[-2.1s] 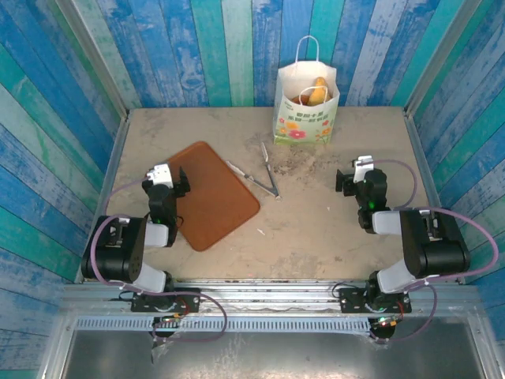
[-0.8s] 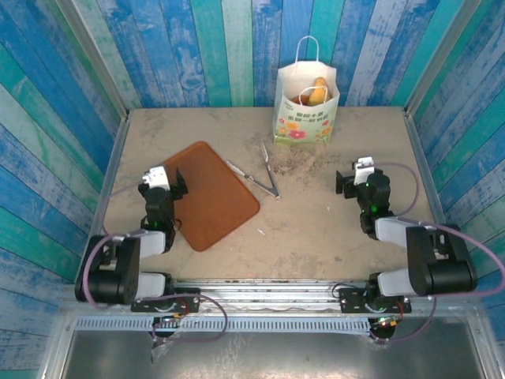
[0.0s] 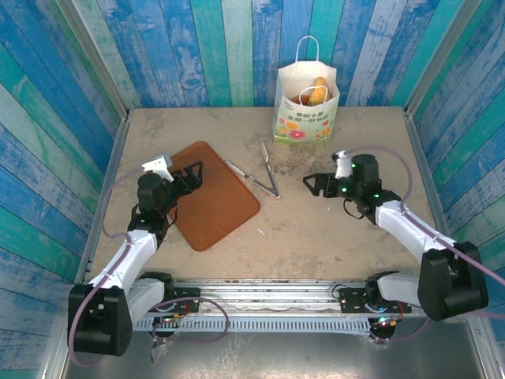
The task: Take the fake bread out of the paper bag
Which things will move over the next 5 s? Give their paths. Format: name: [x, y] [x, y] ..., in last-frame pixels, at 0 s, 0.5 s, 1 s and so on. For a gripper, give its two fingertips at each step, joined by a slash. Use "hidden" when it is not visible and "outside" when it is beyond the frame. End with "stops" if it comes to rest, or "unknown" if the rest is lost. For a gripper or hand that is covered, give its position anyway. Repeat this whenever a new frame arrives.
brown tray: [203, 195] [203, 195] [203, 195] [203, 195] [203, 195] [203, 195] [203, 195] [203, 195] [226, 210] [250, 220] [272, 213]
metal tongs: [261, 174] [261, 174] [261, 174] [261, 174] [269, 176] [311, 186] [347, 194] [365, 196] stops
robot's left gripper: [181, 171]/[200, 163] [192, 185]/[210, 179] [196, 190]/[214, 184] [198, 192]/[215, 186] [200, 194]/[217, 188] [212, 199]/[229, 195] [223, 207]/[241, 205] [233, 217]/[248, 218] [253, 217]/[258, 218] [315, 201]/[316, 201] [326, 176]/[332, 175]
robot's right gripper: [305, 179]/[325, 179] [266, 192]/[284, 185] [265, 185]/[280, 181] [269, 180]/[282, 178] [277, 186]/[287, 184] [321, 210]/[329, 210] [360, 207]/[366, 210] [371, 202]/[385, 210] [359, 187]/[374, 197] [361, 191]/[376, 202] [339, 206]/[351, 213]

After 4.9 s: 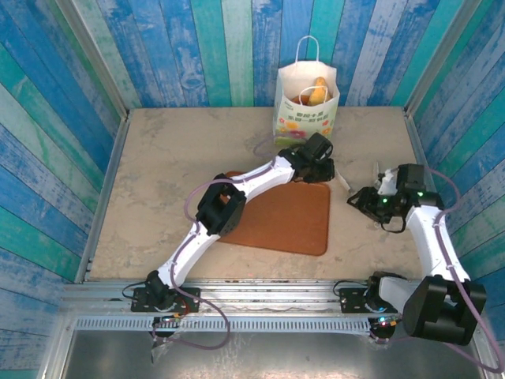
brown tray: [272, 213] [271, 214] [266, 209] [273, 190] [283, 181] stops
floral paper bag: [305, 104] [305, 104] [305, 104] [305, 104] [305, 104] [305, 104] [305, 104] [305, 104] [305, 104] [300, 104] [280, 107]
robot's left gripper: [330, 177]/[333, 176] [281, 182]/[293, 182] [239, 156]/[256, 154] [232, 137]/[251, 135] [234, 141]/[253, 139] [234, 141]/[253, 139] [229, 139]/[250, 138] [225, 136]/[246, 134] [222, 142]/[244, 140] [213, 139]/[236, 135] [199, 140]/[223, 134]
robot's right gripper: [349, 201]/[361, 209] [326, 218]/[337, 222] [322, 211]/[323, 211] [325, 188]/[325, 188] [339, 181]/[340, 181] [339, 180]/[340, 180] [334, 160]/[344, 162] [308, 102]/[319, 110] [301, 80]/[310, 93] [298, 65]/[299, 66] [274, 52]/[274, 52]

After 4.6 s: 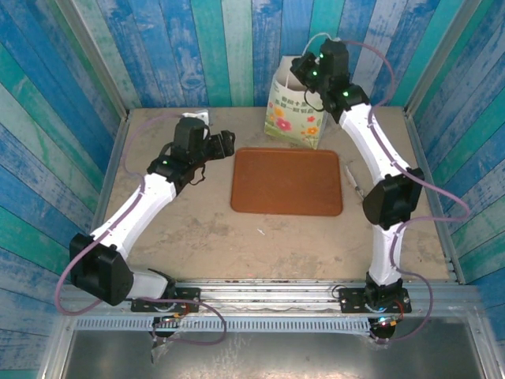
floral paper bag: [299, 103] [276, 108] [252, 113] [211, 135] [196, 175] [196, 191] [196, 191] [196, 191] [196, 190] [186, 179] [165, 169]
golden fake croissant: hidden hidden hidden [203, 133] [199, 158] [197, 174] [196, 174] [197, 173] [198, 173] [182, 163] [164, 153]
robot's left gripper: [210, 140]/[233, 136] [194, 139]/[217, 133] [170, 139]/[193, 129] [126, 141]/[146, 123] [123, 117]/[145, 101] [113, 155]/[137, 137] [125, 164]/[142, 151] [140, 158]/[144, 154] [147, 147]/[148, 146] [148, 134]/[148, 134] [115, 105]/[115, 105]
robot's right gripper: [294, 62]/[294, 62] [267, 54]/[267, 54] [221, 78]/[221, 78] [183, 128]/[183, 128] [210, 150]/[210, 150] [224, 148]/[224, 148] [223, 148]/[223, 148] [223, 148]/[223, 148] [223, 148]/[223, 148] [216, 143]/[216, 143] [193, 147]/[193, 147]

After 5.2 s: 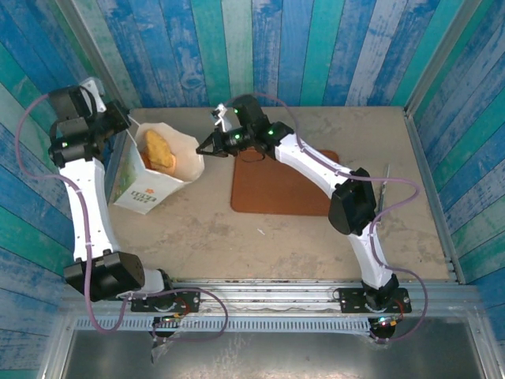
floral paper bag: [155, 168] [166, 173] [175, 174] [179, 174] stops
golden fake croissant: [159, 151] [174, 163] hidden hidden hidden hidden hidden hidden hidden hidden hidden
robot's left gripper: [123, 110]/[123, 110] [153, 116]/[153, 116] [183, 124]/[183, 124] [199, 130]/[199, 130] [210, 137]/[211, 136] [216, 136]/[219, 134] [217, 135]/[217, 135] [215, 139]/[215, 139] stops
robot's right gripper: [198, 151]/[198, 152] [226, 166]/[226, 166] [231, 171]/[231, 171] [244, 182]/[244, 182] [245, 183]/[250, 185] [278, 170]/[287, 173] [343, 166]/[364, 175] [364, 199]/[386, 207] [358, 202]/[378, 210] [353, 201]/[376, 205] [354, 201]/[376, 203]

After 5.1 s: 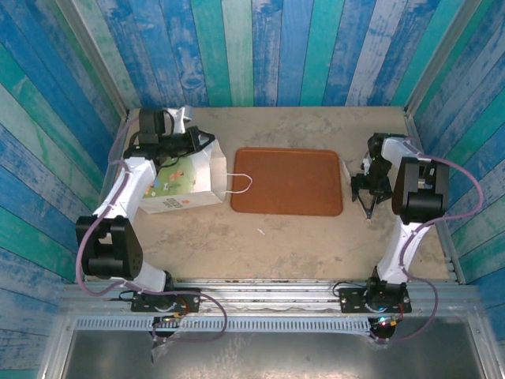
metal tongs: [366, 189] [366, 188] [367, 186] [369, 178] [361, 167] [317, 162] [272, 188] [235, 200] [213, 187] [208, 176] [212, 178]
floral paper bag: [182, 174] [182, 174] [182, 174] [182, 174] [182, 174] [181, 176] [181, 181] stops
robot's left gripper: [214, 138]/[214, 138] [214, 138]/[214, 138] [214, 138]/[214, 138] [214, 138]/[214, 138] [214, 137]/[214, 137] [212, 137]/[212, 137] [193, 141]/[193, 141] [190, 146]/[190, 146] [191, 143]/[191, 143] stops
robot's right gripper: [354, 201]/[376, 203] [354, 199]/[376, 201] [356, 198]/[374, 200] [361, 187]/[376, 189] [359, 173]/[373, 175] [306, 171]/[316, 170] [262, 202]/[269, 197] [242, 213]/[249, 207] [216, 195]/[226, 190] [210, 184]/[220, 177] [215, 187]/[221, 183]

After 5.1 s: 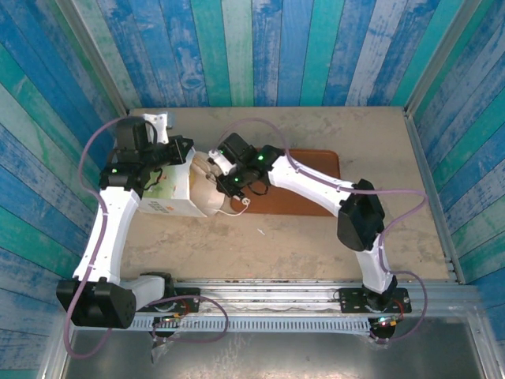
metal tongs: [212, 178] [230, 194] [232, 203] [225, 197] [226, 196] [247, 189] [290, 188] [333, 186] [339, 179] [336, 172] [336, 172]
golden fake croissant: [185, 175] [195, 182] [201, 190] [201, 189] [205, 187] [224, 178] [273, 175] [321, 172] [329, 164] [325, 156] [325, 156]
robot's left gripper: [192, 142]/[192, 142] [192, 142]/[192, 142] [193, 142]/[193, 142] [195, 142]/[195, 142] [196, 140]/[196, 140] [198, 134]/[198, 134] stops
robot's right gripper: [218, 190]/[224, 185] [237, 206]/[243, 200] [246, 215]/[253, 207] [235, 207]/[244, 198] [234, 209]/[240, 202] [251, 203]/[259, 197] [315, 197]/[325, 194] [339, 198]/[349, 198] [337, 190]/[346, 189] [335, 184]/[345, 183] [334, 184]/[344, 182]

